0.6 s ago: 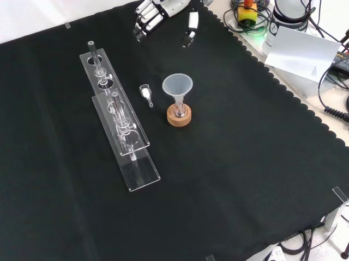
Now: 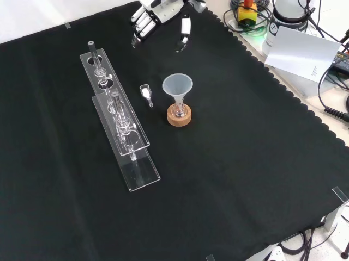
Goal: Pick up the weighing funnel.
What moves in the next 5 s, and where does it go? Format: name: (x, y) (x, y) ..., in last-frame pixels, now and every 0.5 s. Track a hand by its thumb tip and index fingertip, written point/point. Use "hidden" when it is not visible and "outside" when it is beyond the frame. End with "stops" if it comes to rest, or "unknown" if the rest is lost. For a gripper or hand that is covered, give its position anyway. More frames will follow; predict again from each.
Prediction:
five-fingered robot hand: (178, 51)/(134, 47) (172, 57)/(132, 54) (166, 62)/(130, 62) (163, 70)/(129, 70) (161, 78)/(128, 78) (160, 84)/(128, 85) (159, 88)/(129, 90) (159, 90)/(130, 92) (158, 91)/(131, 92) (158, 92)/(132, 92) (157, 92)/(134, 93)

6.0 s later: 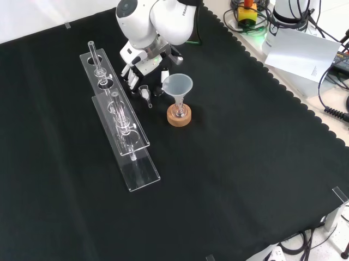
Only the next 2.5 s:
small glass weighing funnel: (145, 95) (147, 94) (147, 93) (146, 87) (144, 76) (145, 63)
five-fingered robot hand: (155, 94)/(136, 96) (155, 95)/(138, 95) (154, 94)/(140, 94) (152, 89)/(138, 88) (152, 77)/(136, 76) (152, 65)/(137, 63)

